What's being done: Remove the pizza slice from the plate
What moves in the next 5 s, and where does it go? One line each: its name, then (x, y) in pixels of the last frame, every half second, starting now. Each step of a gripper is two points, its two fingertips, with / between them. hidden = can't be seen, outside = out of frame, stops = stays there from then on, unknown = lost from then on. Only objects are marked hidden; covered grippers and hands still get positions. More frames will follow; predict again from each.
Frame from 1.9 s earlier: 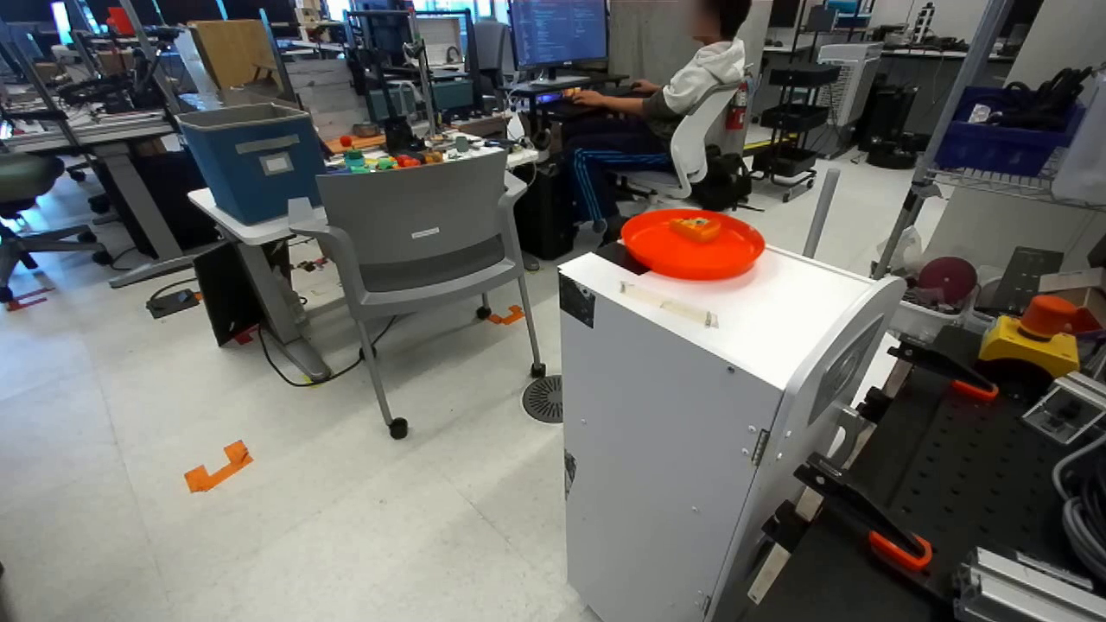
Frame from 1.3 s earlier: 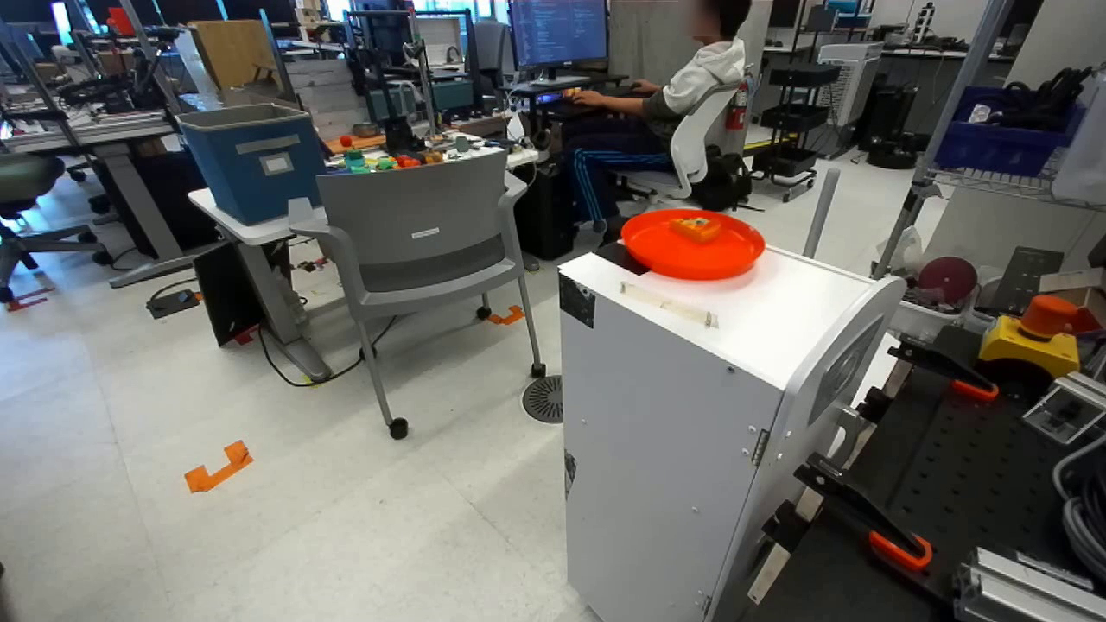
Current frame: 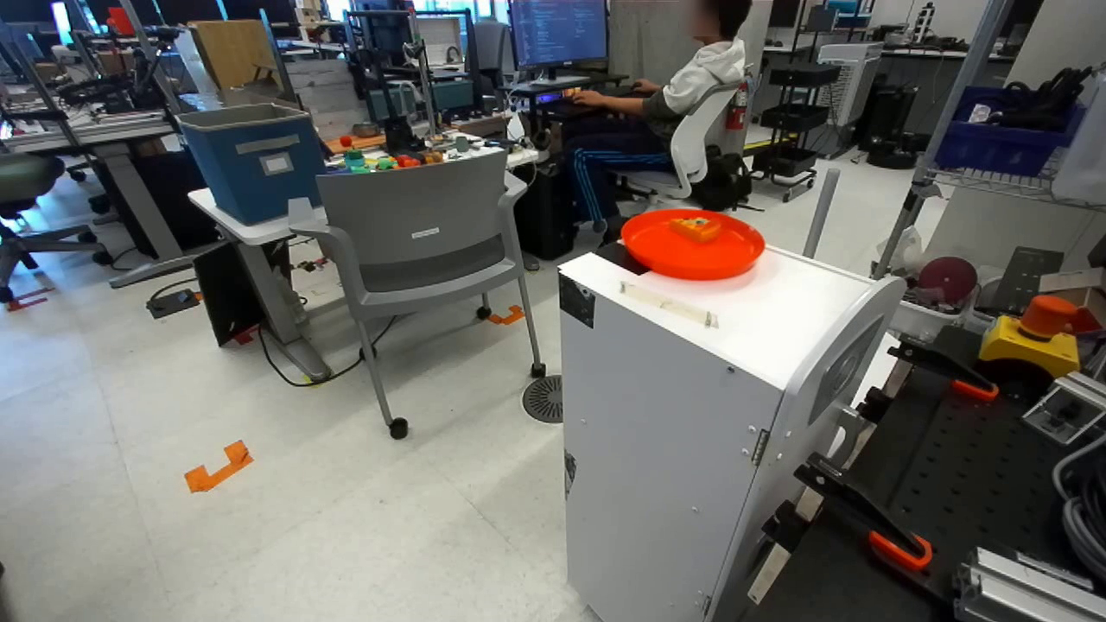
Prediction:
gripper: outside outside outside outside outside outside outside outside (881, 6)/(846, 2) (850, 61)/(810, 63) (840, 89)/(799, 94)

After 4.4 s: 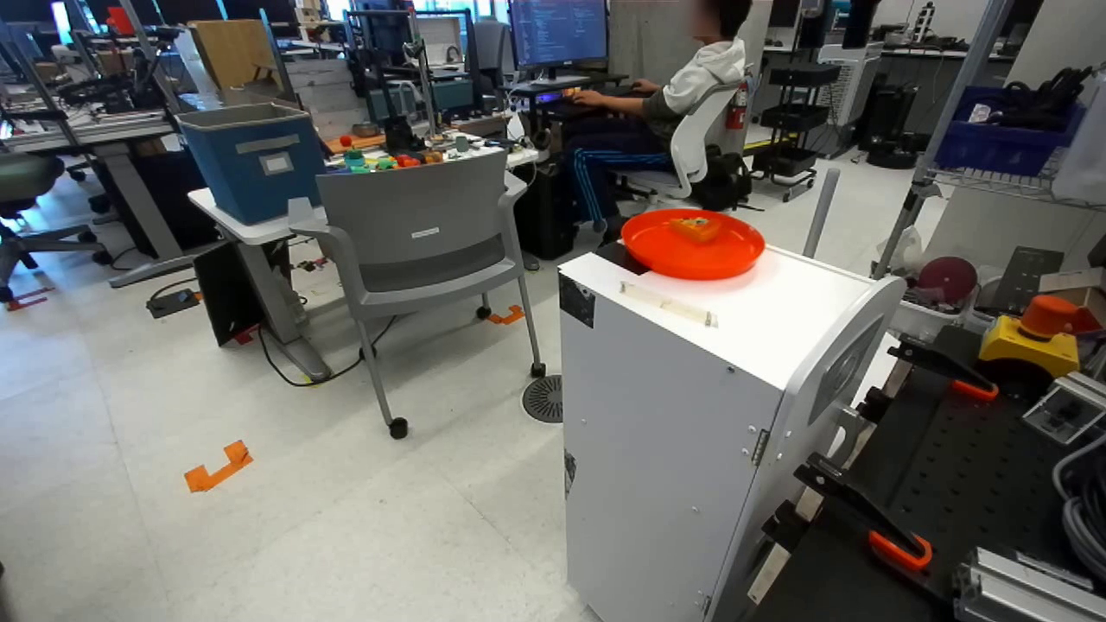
gripper: (853, 49)/(813, 50) (845, 88)/(805, 93) (809, 77)/(766, 82) (809, 78)/(766, 83) (800, 116)/(759, 132) (797, 143)/(758, 164) (778, 127)/(729, 141) (780, 125)/(731, 139) (766, 135)/(718, 154) (757, 149)/(715, 169) (757, 147)/(719, 168)

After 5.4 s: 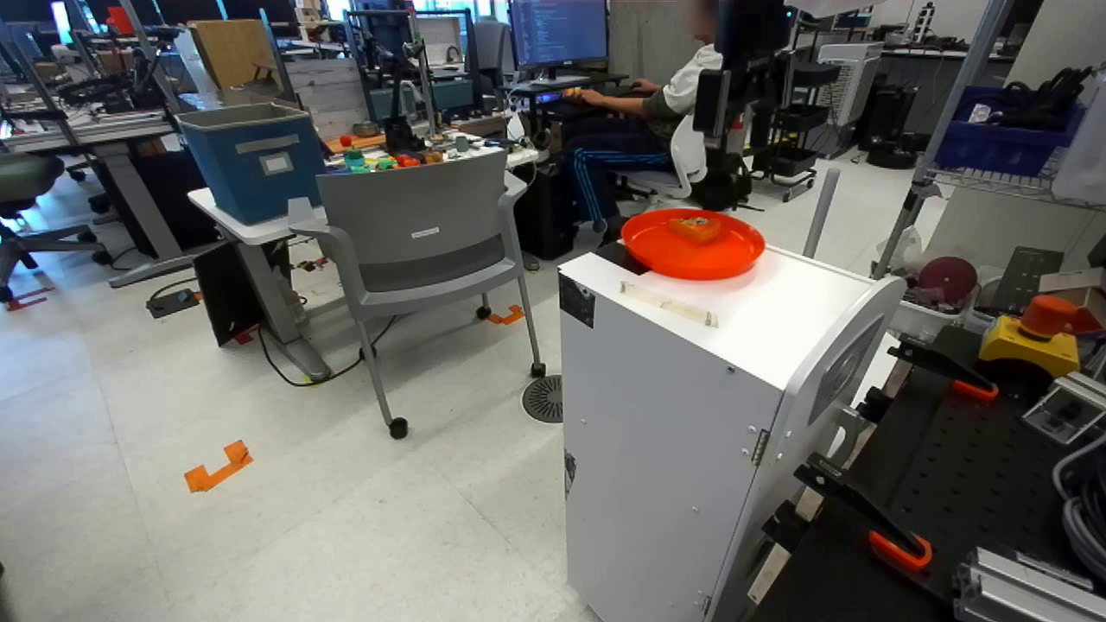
gripper: (756, 148)/(717, 168) (742, 175)/(699, 194) (726, 185)/(681, 203) (727, 187)/(682, 205) (729, 191)/(684, 209) (729, 195)/(685, 214) (728, 212)/(684, 232) (724, 207)/(680, 227) (729, 203)/(684, 223) (728, 212)/(684, 233) (726, 218)/(688, 237)

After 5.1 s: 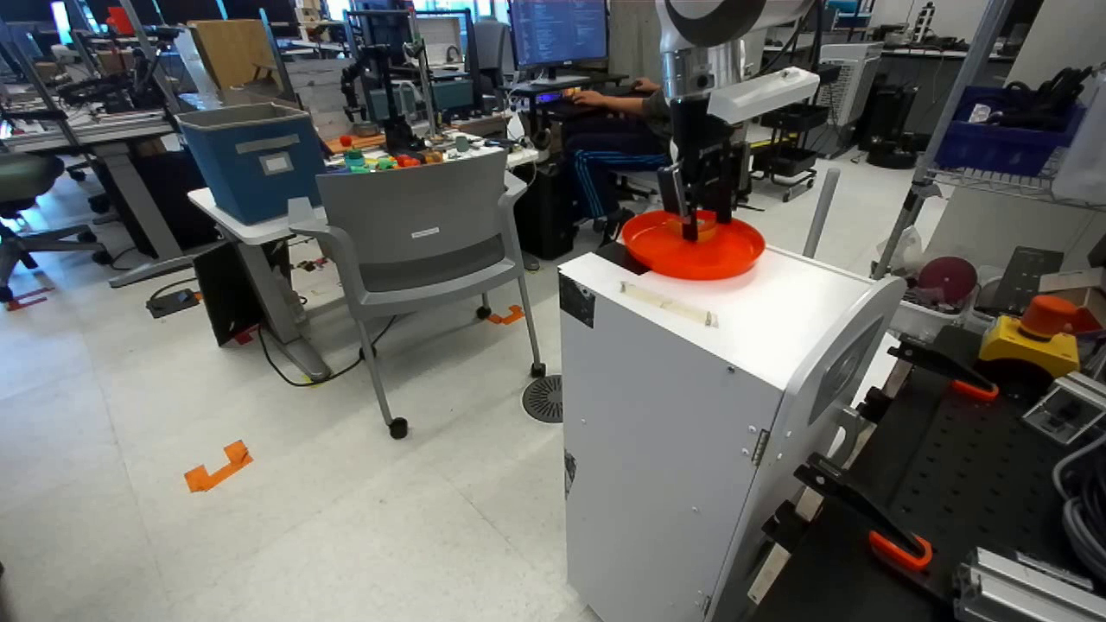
gripper: (723, 223)/(691, 239) (712, 231)/(699, 238) (717, 226)/(691, 240) (725, 216)/(682, 237) (715, 210)/(668, 227) (707, 206)/(655, 219) (708, 212)/(654, 224) (697, 208)/(640, 215) (696, 210)/(639, 215) (696, 215)/(641, 220) (680, 220)/(653, 222)

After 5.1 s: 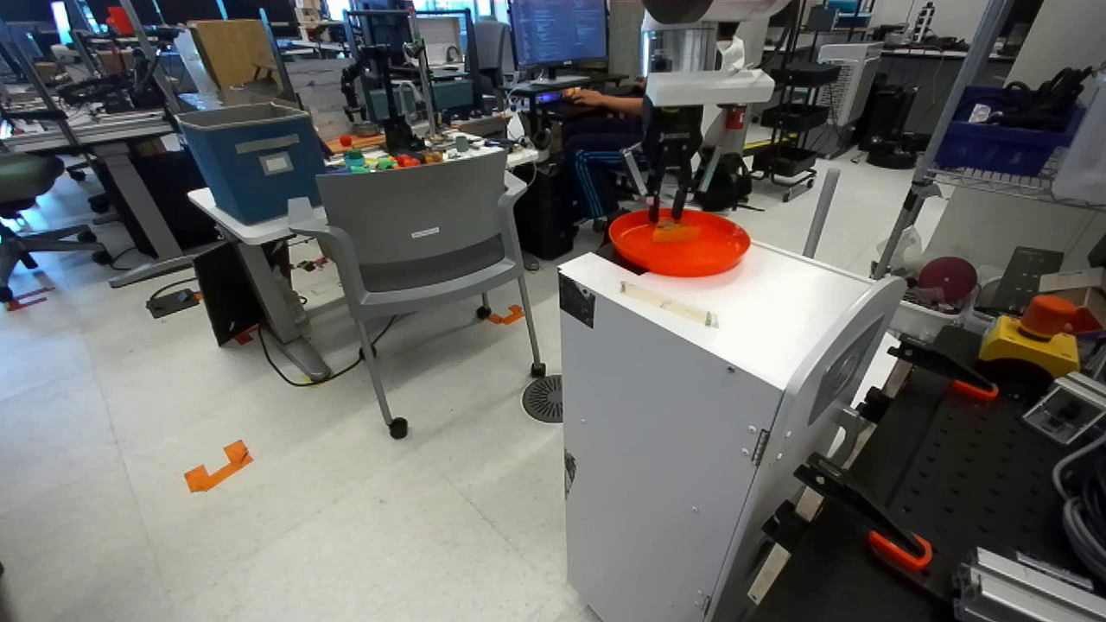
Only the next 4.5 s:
gripper: (677, 219)/(654, 222) (676, 217)/(653, 220) (693, 212)/(639, 217) (695, 211)/(636, 217) (701, 212)/(649, 228) (703, 209)/(657, 229) (702, 208)/(656, 228) (698, 208)/(652, 228) (694, 219)/(647, 239) (696, 218)/(648, 236)

